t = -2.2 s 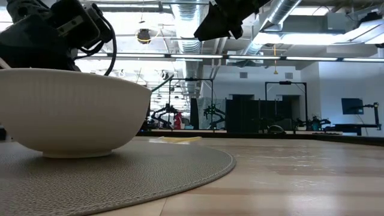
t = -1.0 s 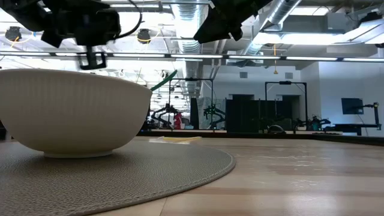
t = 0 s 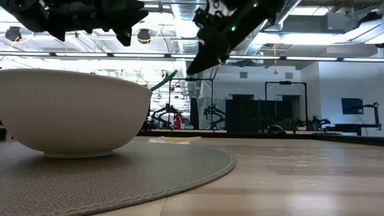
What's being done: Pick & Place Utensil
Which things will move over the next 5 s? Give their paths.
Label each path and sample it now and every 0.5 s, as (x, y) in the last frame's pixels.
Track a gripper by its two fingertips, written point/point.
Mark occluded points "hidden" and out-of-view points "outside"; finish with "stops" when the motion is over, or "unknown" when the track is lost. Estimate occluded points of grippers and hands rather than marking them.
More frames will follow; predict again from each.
amber drinking glass: hidden hidden hidden hidden hidden (106, 94) (84, 89) (73, 87) (77, 88) (82, 90) (83, 90)
robot's left gripper: (147, 11)/(143, 4) (129, 34)/(128, 31) (106, 71)/(106, 70) (108, 73)/(107, 72) (109, 84)/(109, 84) (109, 87)/(109, 87) (93, 58)/(92, 57) (70, 70)/(67, 67) (89, 57)/(82, 50) (106, 29)/(101, 20) (114, 28)/(110, 21)
robot's right gripper: (187, 73)/(189, 73) (185, 60)/(188, 61) (187, 62)/(191, 63) (187, 62)/(191, 63) (187, 62)/(191, 63) (188, 62)/(191, 63) (187, 62)/(191, 63) (187, 63)/(190, 64) (180, 66)/(182, 67) (182, 64)/(182, 66) (180, 110)/(180, 109)

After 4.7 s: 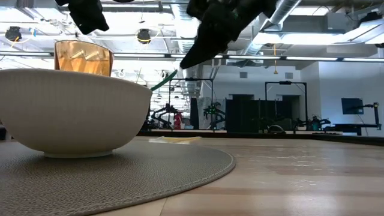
yellow straw: (179, 140) (179, 140) (183, 139) (199, 139) (211, 124) (214, 69) (169, 14) (109, 7) (101, 19) (98, 27) (96, 34)
robot's left gripper: (107, 29)/(102, 20) (116, 27)/(112, 21) (116, 27)/(112, 21) (116, 27)/(112, 21) (115, 26)/(111, 20) (125, 12)/(121, 7) outside outside stops
robot's right gripper: (182, 67)/(181, 69) (173, 128)/(172, 127) (160, 146)/(159, 143) (161, 147)/(161, 146) (160, 123)/(160, 123) (166, 38)/(166, 38) outside outside outside outside outside

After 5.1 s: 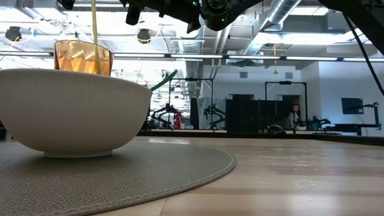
yellow straw: (95, 35) (83, 29) (71, 39) (94, 48) stops
robot's left gripper: outside outside outside outside outside (84, 11)/(80, 5) (89, 21)/(85, 16) (93, 31)/(89, 27) (96, 32)/(92, 28) (95, 32)/(91, 28) (97, 38)/(93, 35)
robot's right gripper: outside outside outside outside (262, 5)/(259, 11) (288, 17)/(284, 23) (298, 38)/(294, 43) (304, 47)/(299, 52) stops

